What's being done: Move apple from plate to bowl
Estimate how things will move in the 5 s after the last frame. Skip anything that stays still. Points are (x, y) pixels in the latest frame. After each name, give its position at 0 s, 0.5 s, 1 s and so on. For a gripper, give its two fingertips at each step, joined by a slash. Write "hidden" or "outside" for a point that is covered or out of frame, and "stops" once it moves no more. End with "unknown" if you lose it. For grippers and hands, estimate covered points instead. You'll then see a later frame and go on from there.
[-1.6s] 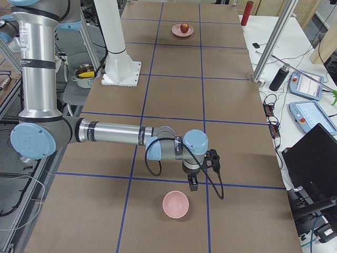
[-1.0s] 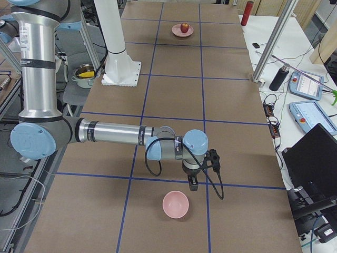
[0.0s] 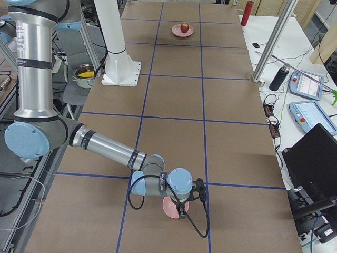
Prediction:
pink bowl: (175, 204) (175, 204) (175, 204) (179, 197) (193, 167) (206, 137) (201, 99) (195, 82) (189, 74) (186, 71) (186, 71)
right gripper (near arm): (182, 219)/(181, 212) (181, 221)/(180, 213) (179, 223)/(178, 215) (181, 217)/(180, 208) (192, 185)/(192, 178) (202, 153)/(203, 147) (196, 108)/(198, 104) (190, 89)/(192, 85) (185, 81)/(186, 78) (184, 79)/(186, 76) (192, 88)/(193, 85)

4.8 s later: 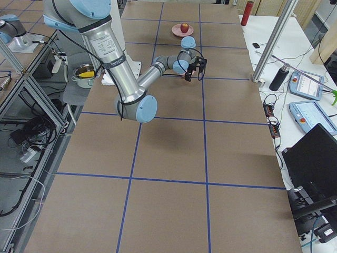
red apple: (184, 28) (184, 28) (184, 28) (184, 28) (184, 28) (184, 28) (184, 28) (184, 28) (185, 28) (188, 33) (191, 41)
right gripper (near arm): (188, 81)/(189, 77) (199, 100)/(199, 96) (210, 119)/(210, 115) (211, 138)/(211, 133) (203, 158)/(203, 153) (195, 178)/(195, 172) (191, 188)/(190, 181) stops
left gripper (far arm): outside outside outside outside outside (185, 24)/(187, 21) (185, 26)/(187, 23) (183, 30)/(186, 27) (184, 30)/(186, 27) (187, 36)/(188, 32) (191, 44)/(191, 39)

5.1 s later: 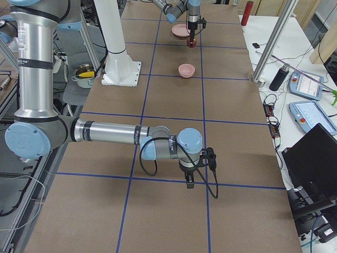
red apple: (192, 42) (190, 52) (187, 61) (186, 68) stops
left gripper (far arm): (192, 45)/(192, 41) (190, 54)/(189, 50) (188, 64)/(187, 59) (187, 71)/(185, 67) (187, 72)/(185, 67) (189, 53)/(188, 50) (191, 32)/(191, 29) (192, 20)/(193, 17) outside outside outside

